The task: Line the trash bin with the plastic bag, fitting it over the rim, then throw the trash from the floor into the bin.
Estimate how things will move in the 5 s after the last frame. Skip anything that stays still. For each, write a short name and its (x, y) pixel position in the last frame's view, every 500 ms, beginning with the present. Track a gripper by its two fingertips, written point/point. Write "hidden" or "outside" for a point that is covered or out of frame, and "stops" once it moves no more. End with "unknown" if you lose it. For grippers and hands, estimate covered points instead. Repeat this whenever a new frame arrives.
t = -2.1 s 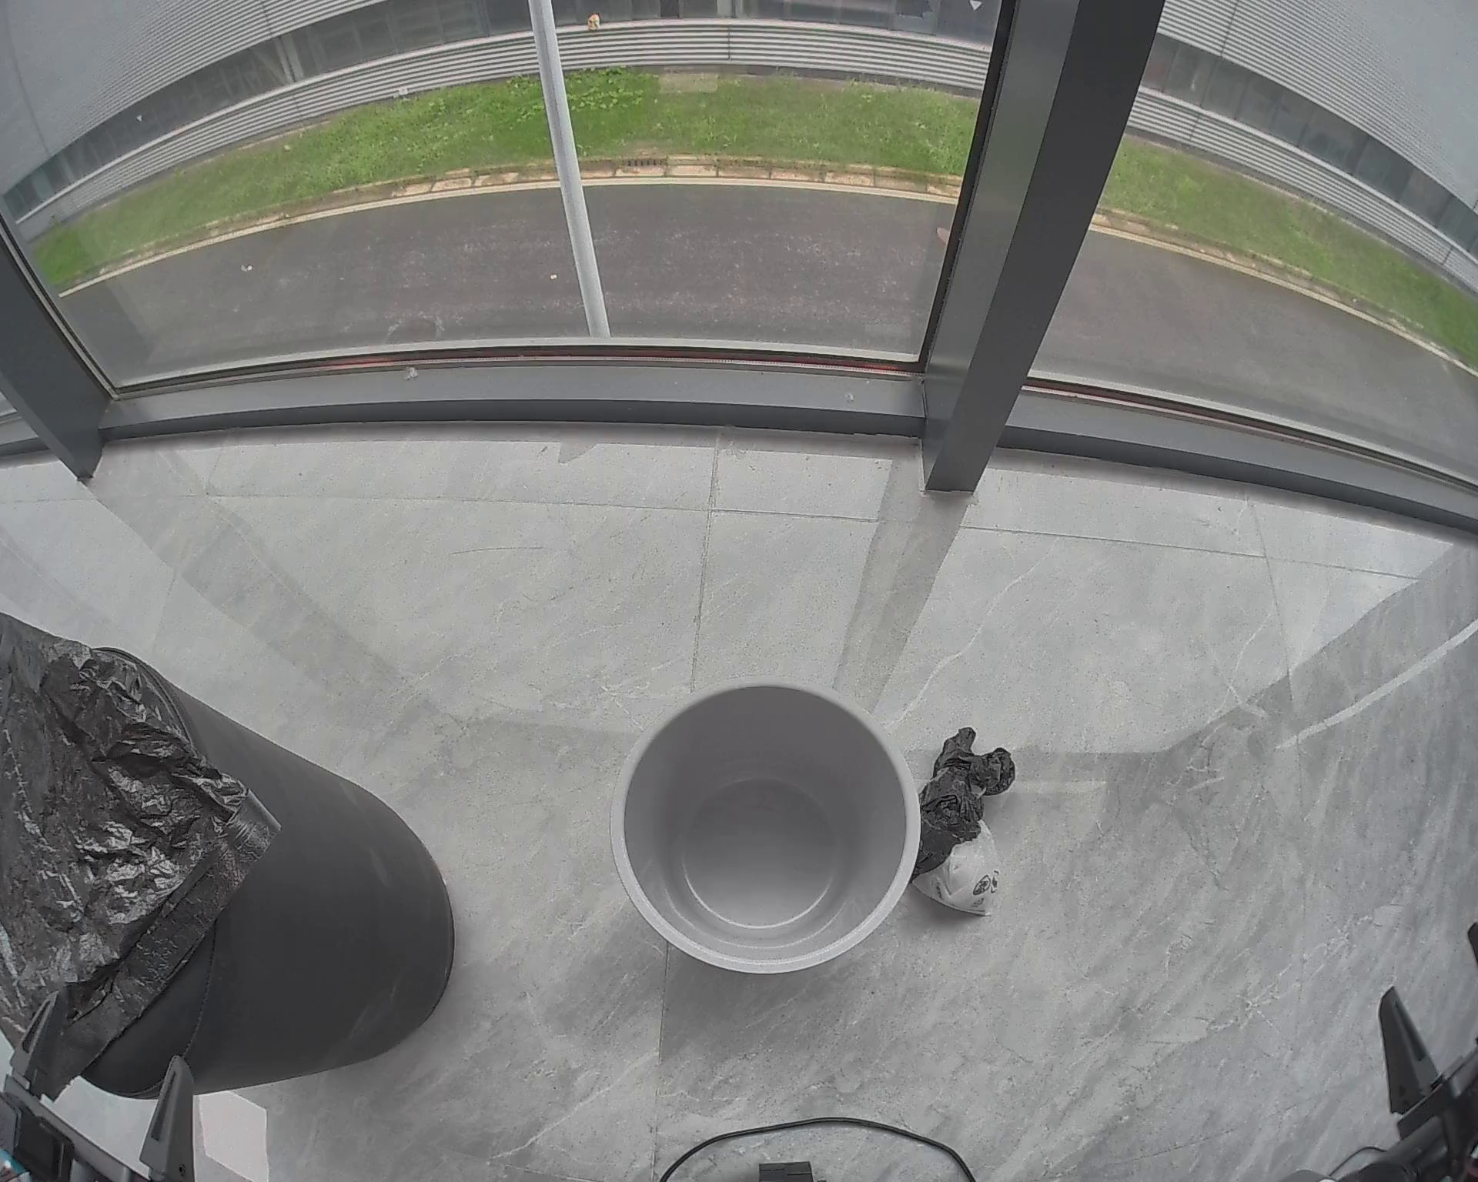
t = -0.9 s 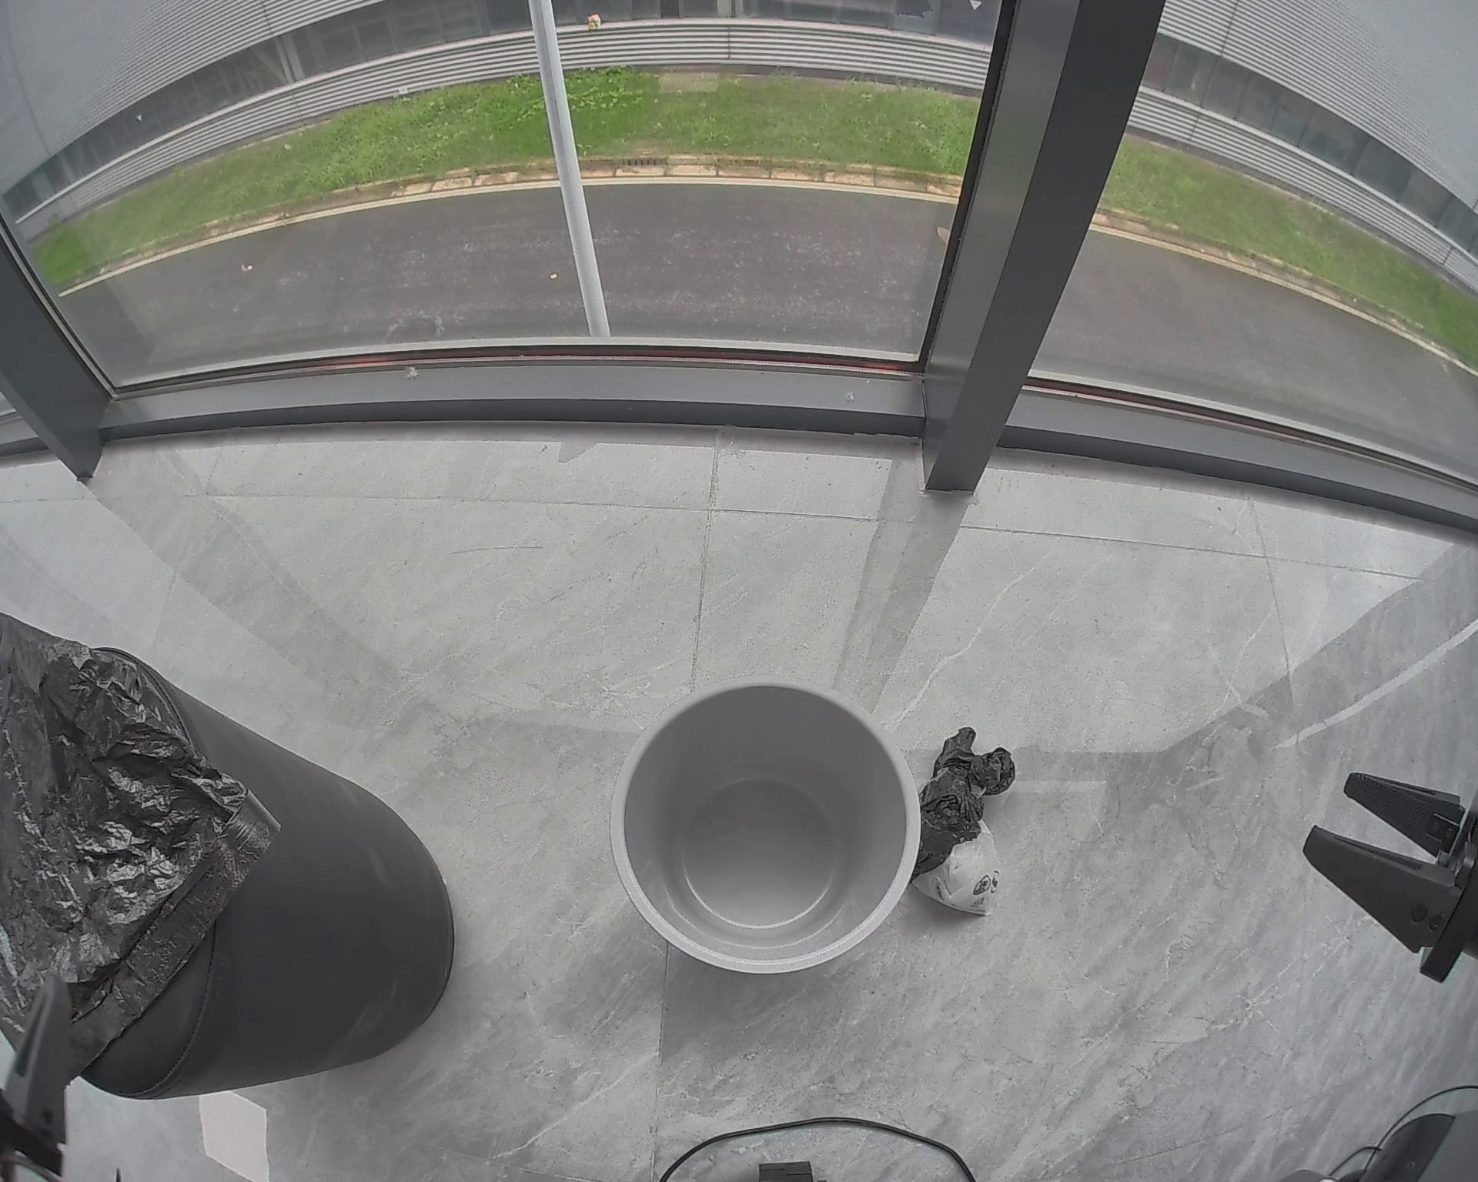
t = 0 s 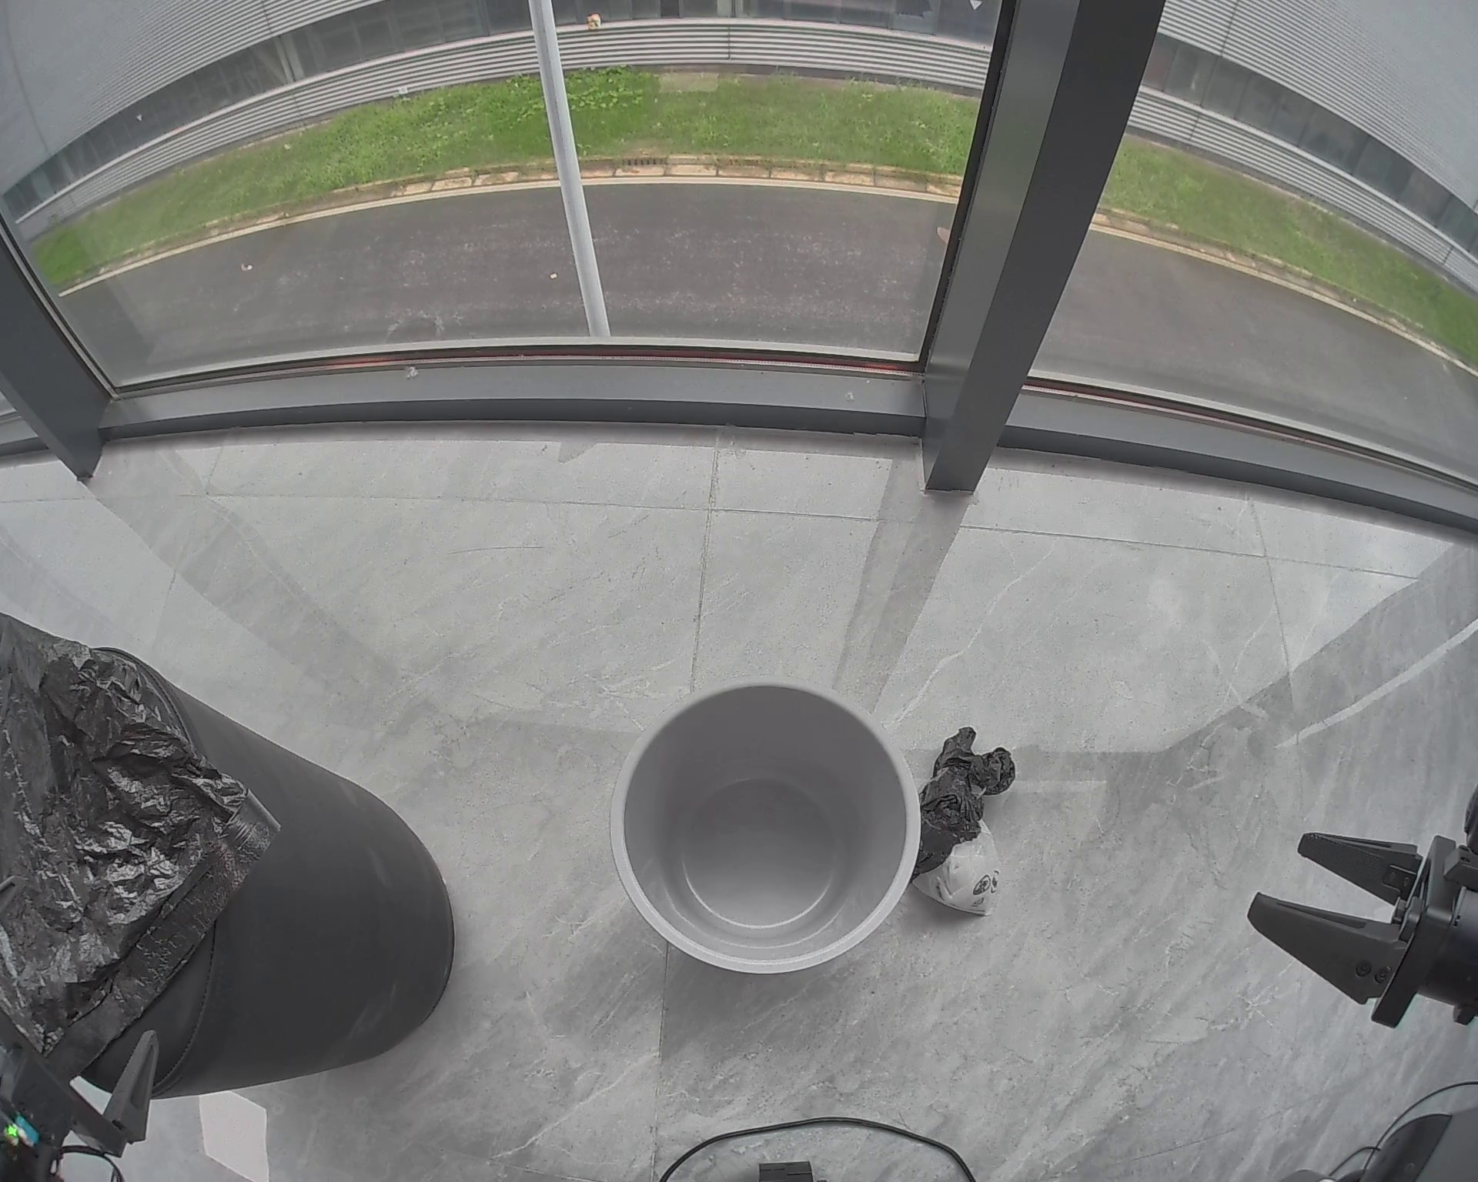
black plastic bag: (111, 831) (111, 831) (111, 831) (111, 831) (111, 831) (111, 831) (110, 831) (109, 831) (103, 831) (97, 820) (92, 807)
robot's left gripper: (25, 884)/(148, 1029) (37, 911)/(159, 1049) (103, 857)/(210, 1015) (152, 784)/(251, 940) (155, 777)/(254, 930) (180, 750)/(276, 899) (185, 736)/(279, 878) (156, 721)/(259, 854) (135, 709)/(242, 837) (124, 698)/(232, 823) (177, 775)/(181, 780)
robot's right gripper: (1266, 903)/(1310, 843) (1254, 916)/(1301, 856) (1246, 920)/(1296, 862) (1241, 915)/(1295, 863) (1238, 917)/(1294, 866) (1237, 920)/(1293, 868) (1236, 923)/(1291, 871) (1233, 930)/(1290, 878) stops

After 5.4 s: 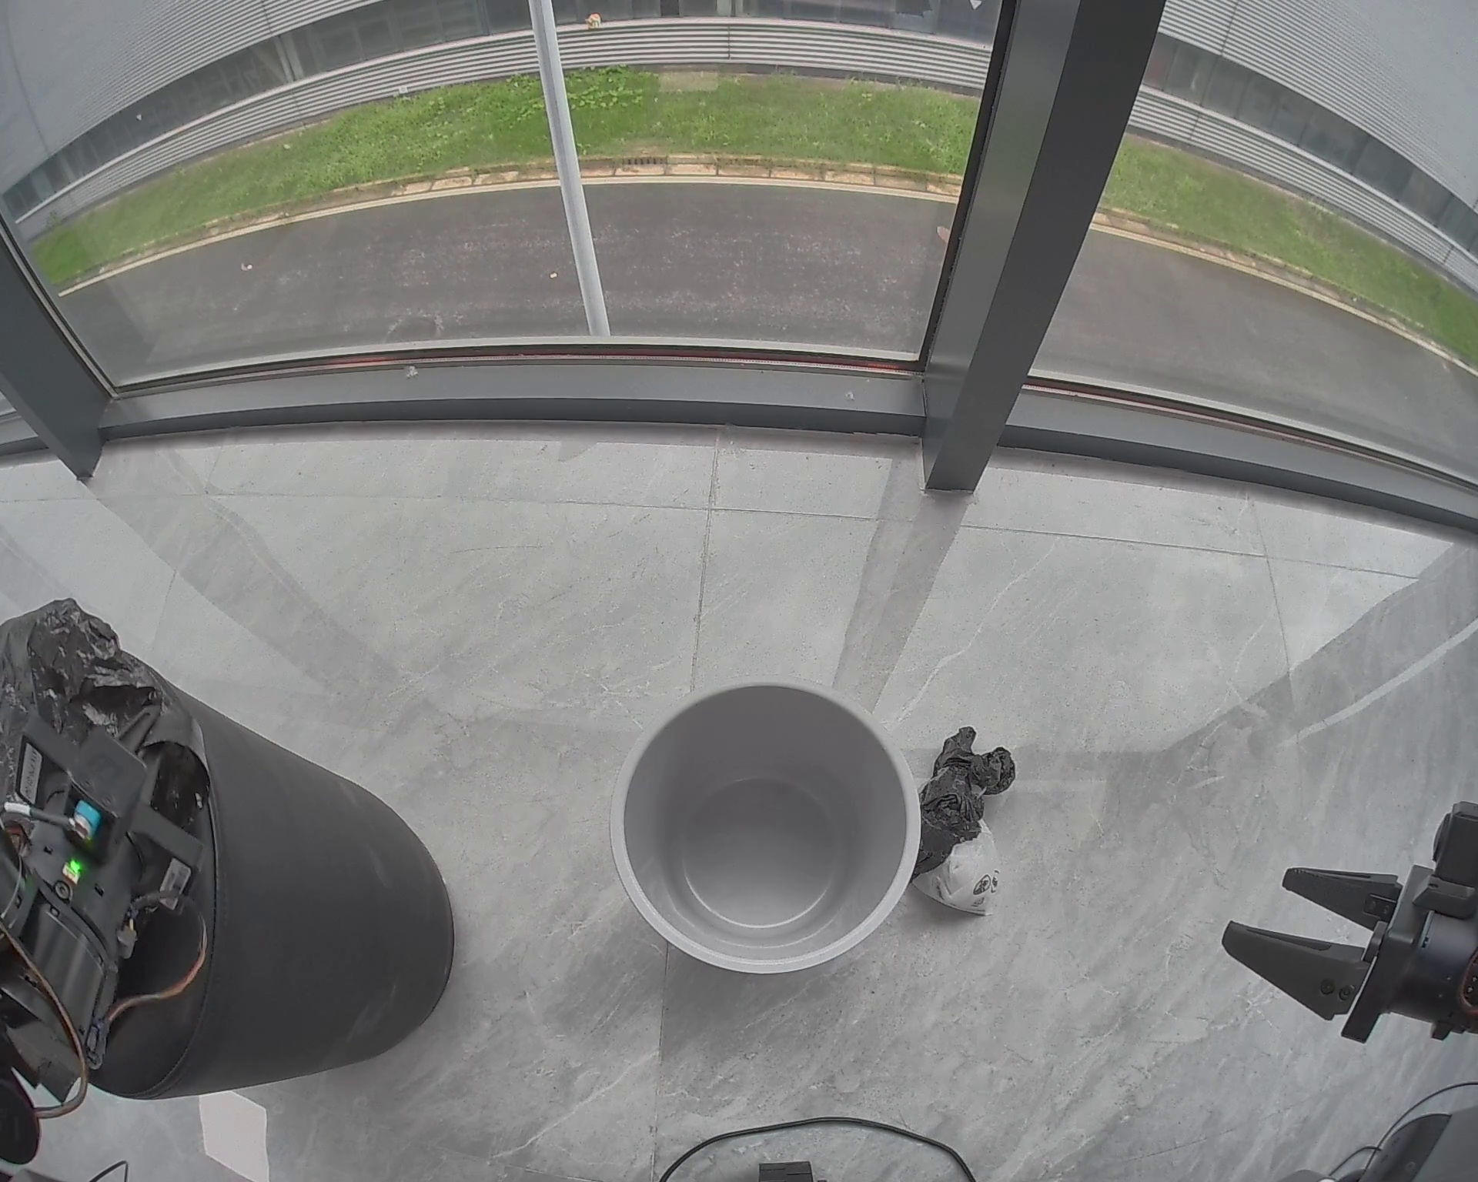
black plastic bag: (88, 796) (142, 739) (295, 616) (459, 496) (421, 364) (424, 387) (420, 380) (416, 374) (393, 365) (388, 369) (409, 411)
robot's left gripper: (159, 714)/(164, 719) (187, 497)/(193, 494) (302, 343)/(306, 336) (286, 213)/(286, 200) (310, 121)/(309, 105) (320, 112)/(319, 94) (302, 97)/(300, 78) (271, 87)/(268, 67) (262, 87)/(259, 67) (263, 94)/(260, 74) (275, 134)/(271, 114)
robot's right gripper: (1238, 931)/(1293, 877) (1274, 726)/(1297, 736) (1021, 668)/(1083, 684) (809, 795)/(921, 758) (705, 896)/(839, 840) (595, 907)/(744, 844) (547, 817)/(707, 774) (486, 828)/(657, 769) (505, 765)/(677, 711) (570, 734)/(618, 717) (642, 760)/(649, 757)

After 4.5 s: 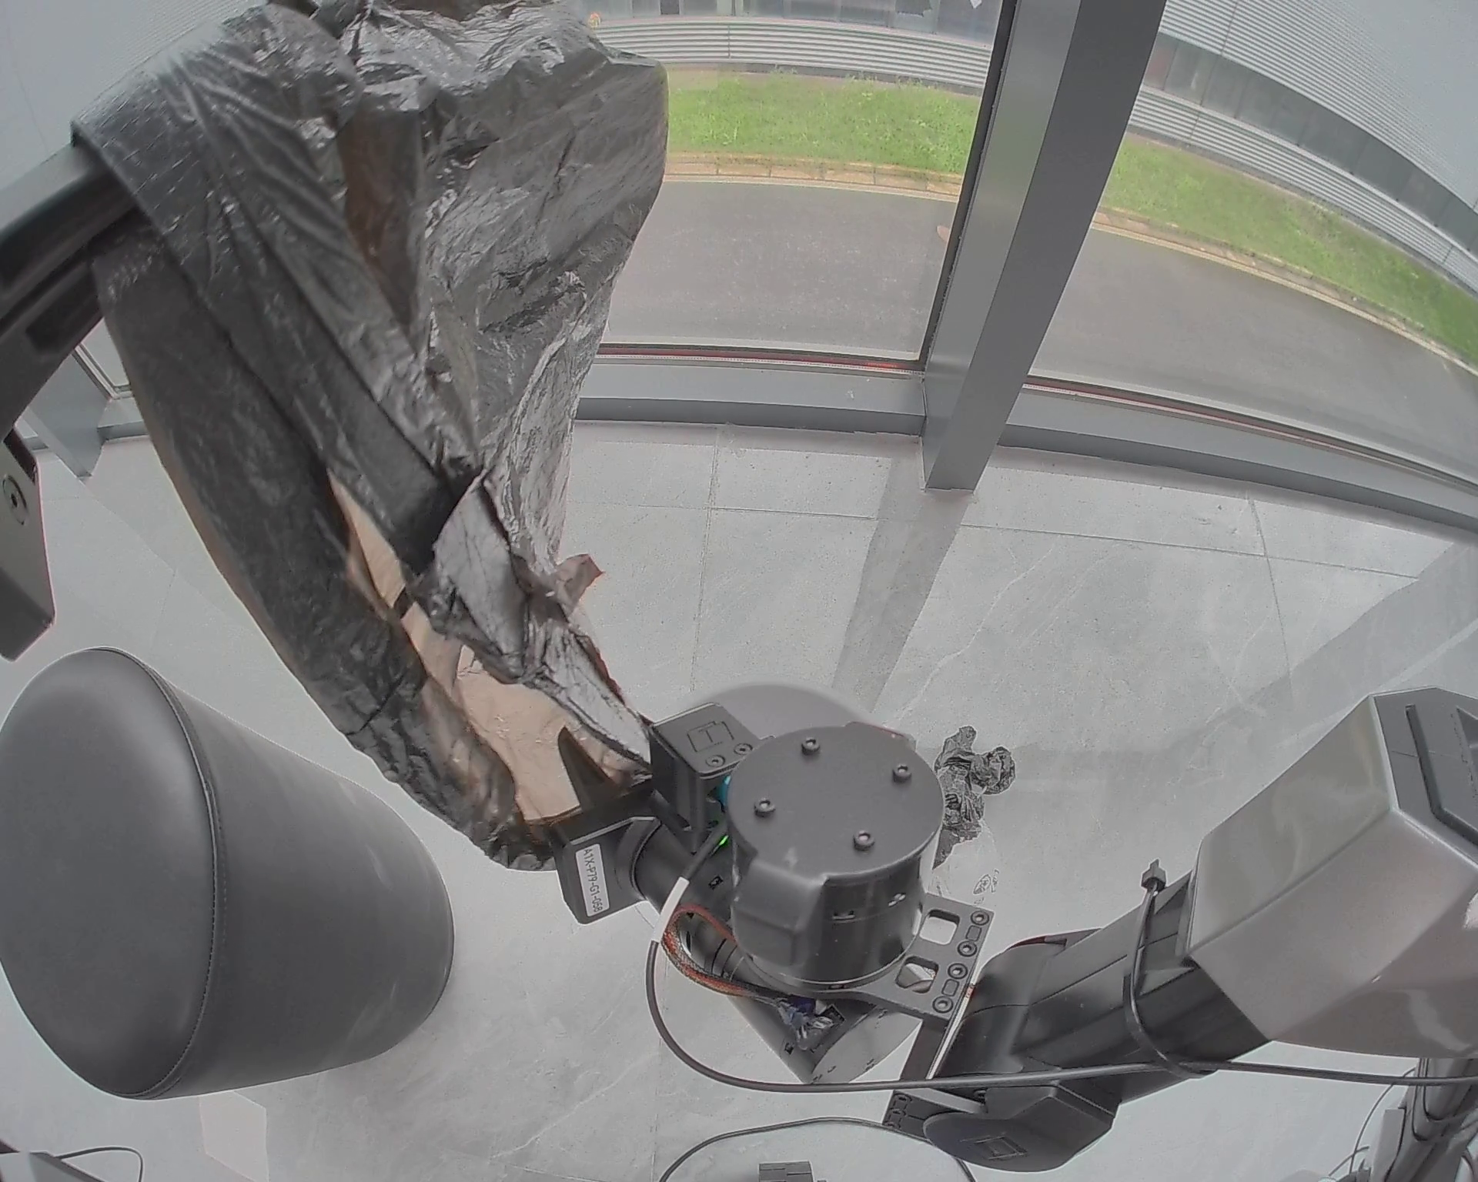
black plastic bag: (388, 369) (409, 411) (543, 630) (716, 783) (776, 845) (756, 879) (735, 912) (730, 918) (747, 882) (755, 869) (753, 848)
robot's left gripper: (263, 94)/(260, 74) (275, 134)/(271, 114) (370, 458)/(363, 444) (584, 815)/(583, 812) (612, 833)/(613, 828) (595, 865)/(596, 860) (592, 922)/(593, 918) (623, 915)/(625, 910) (673, 869)/(675, 865) (665, 839)/(667, 834) (646, 795)/(648, 791)
robot's right gripper: (570, 734)/(618, 717) (642, 760)/(649, 757) (837, 876)/(842, 873) (887, 845)/(892, 847) (883, 891)/(888, 892) (860, 933)/(865, 933) (823, 1015)/(829, 1014) (828, 925)/(833, 926) (824, 883)/(828, 884) (835, 841)/(839, 842) (838, 795)/(842, 796)

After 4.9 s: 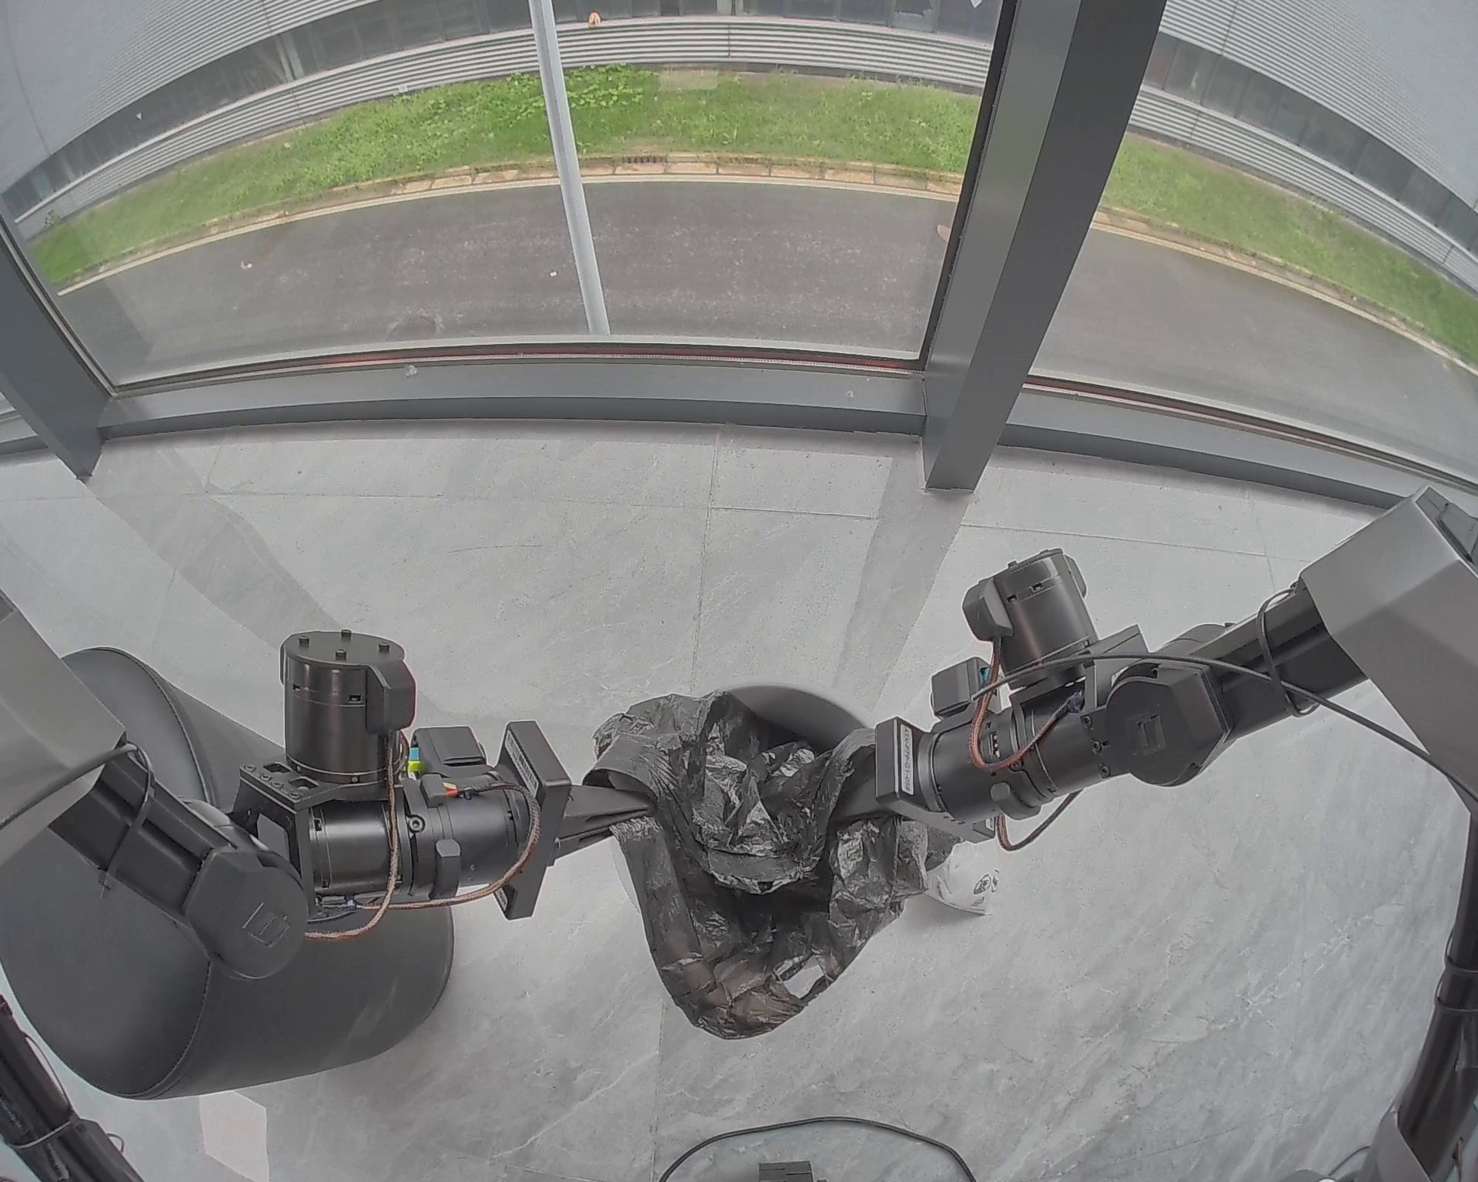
black plastic bag: (753, 854) (753, 824) (733, 837) (734, 847) (762, 847) (767, 840) (765, 829) (760, 833) (760, 836) (776, 838) (757, 836)
gray trash bin: (764, 826) (764, 826) (764, 826) (764, 826) (764, 826) (764, 826) (784, 815) (772, 820) (766, 824) (808, 823) (786, 820)
robot's left gripper: (651, 808)/(653, 803) (644, 764)/(645, 759) (621, 769)/(623, 764) (631, 785)/(633, 780) (646, 800)/(648, 795) (629, 801)/(632, 798) (589, 804)/(592, 801) (594, 809)/(596, 806) stops
robot's right gripper: (837, 811)/(841, 813) (838, 760)/(842, 762) (800, 829)/(804, 830) (841, 851)/(844, 852) (894, 838)/(898, 839) (909, 811)/(912, 812) (911, 794)/(915, 796) (916, 783)/(919, 784) (915, 791)/(918, 792) (892, 766)/(963, 787) (889, 752)/(973, 779)

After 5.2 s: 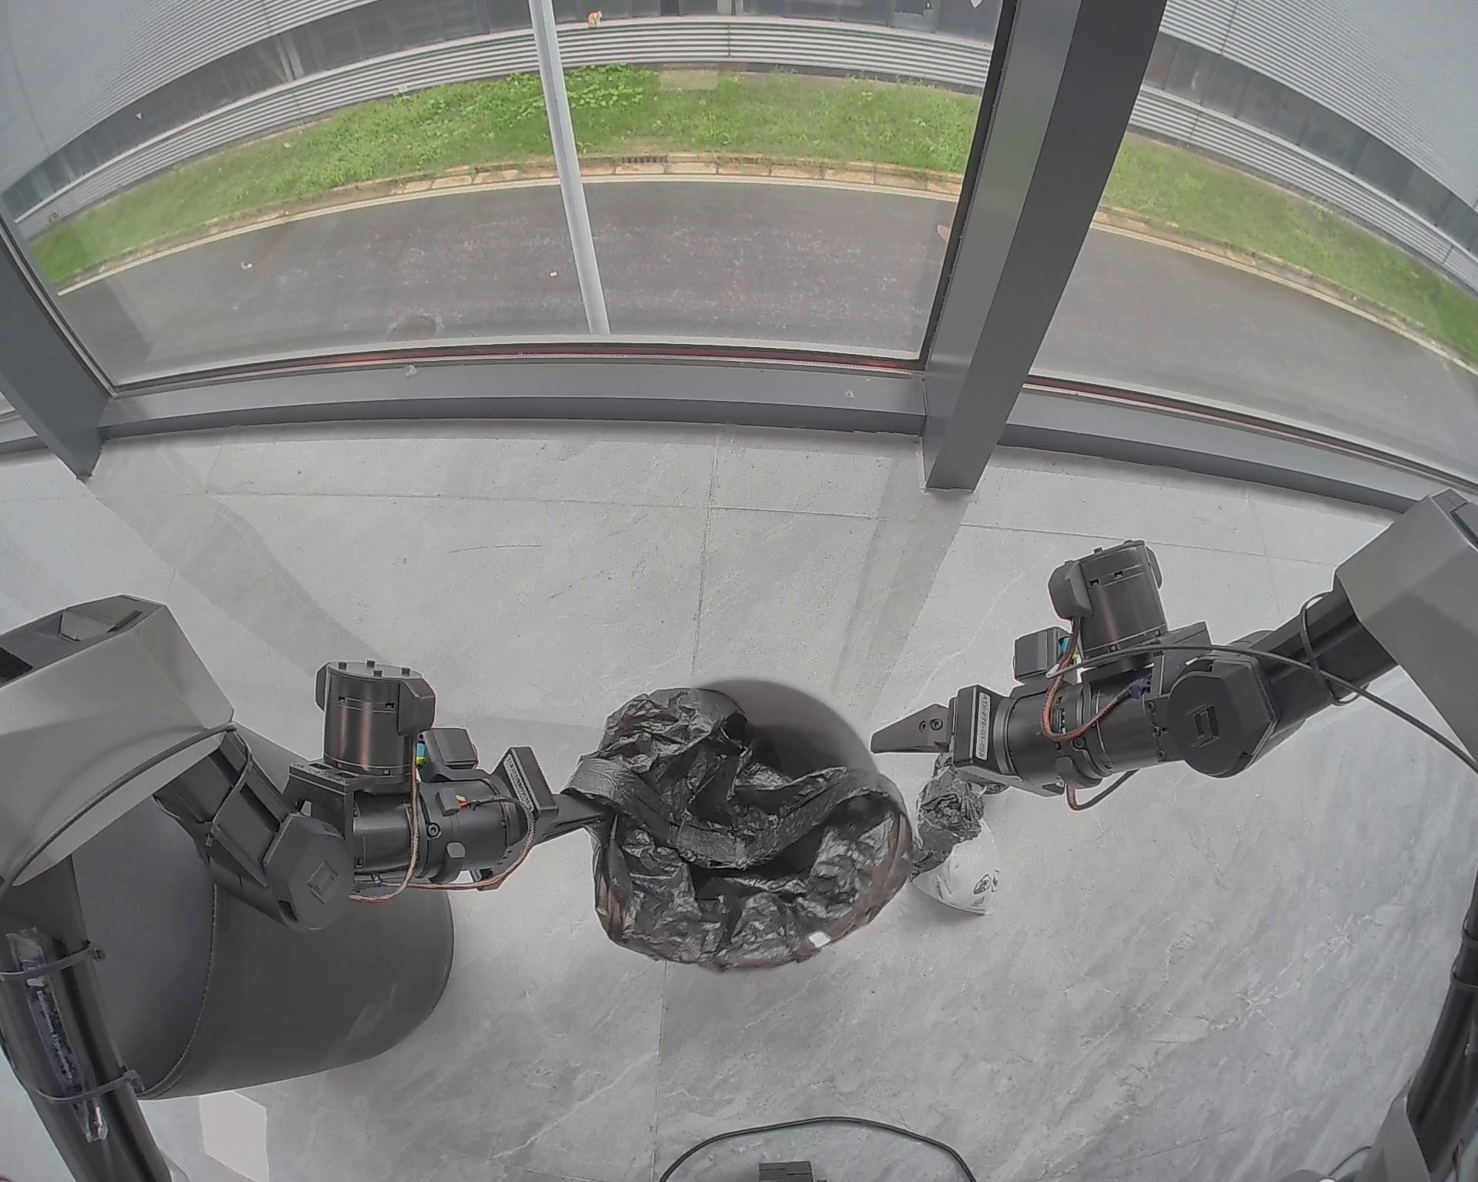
black plastic bag: (739, 833) (743, 827) (738, 818) (732, 810) (732, 810) (732, 810) (732, 811) (732, 812) (732, 810) (740, 804) (748, 796)
robot's left gripper: (603, 811)/(606, 808) (610, 796)/(612, 793) (599, 735)/(601, 732) stops
robot's right gripper: (880, 745)/(965, 774) (842, 752)/(932, 774) (745, 765)/(851, 738) (697, 806)/(799, 765) (687, 834)/(785, 784) (680, 824)/(776, 768) (676, 841)/(770, 784) (683, 840)/(769, 788) (727, 811)/(731, 809) (748, 779)/(752, 776) (808, 726)/(812, 723)

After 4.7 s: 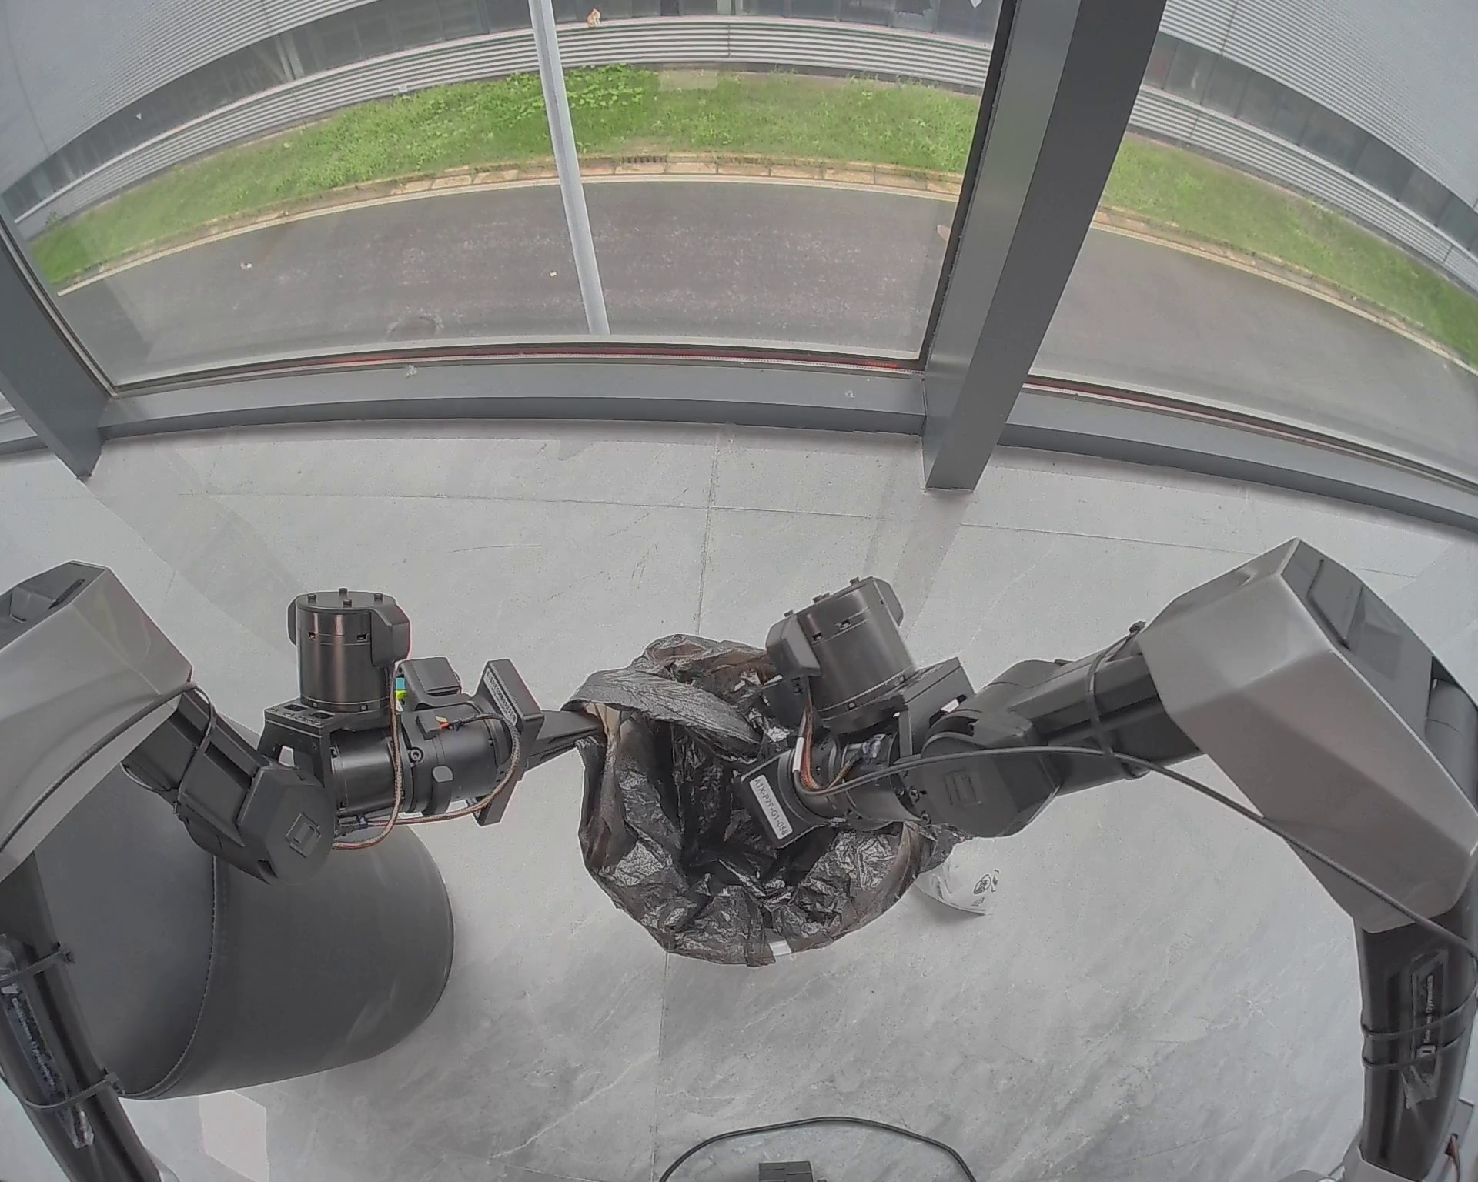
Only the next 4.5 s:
robot's left gripper: (600, 726)/(602, 722) (599, 723)/(601, 720) (609, 705)/(611, 702) (608, 726)/(610, 722) (612, 721)/(614, 718) (612, 713)/(614, 710) (612, 714)/(614, 710) (622, 727)/(624, 723) (711, 775)/(713, 772) (694, 758)/(697, 755)
robot's right gripper: (772, 773)/(776, 770) (825, 691)/(830, 689) (833, 659)/(837, 657) (845, 659)/(849, 658) (860, 684)/(865, 682) (899, 689)/(903, 687) (891, 671)/(895, 669) (884, 672)/(888, 670) (876, 664)/(880, 663) (870, 668)/(874, 666)

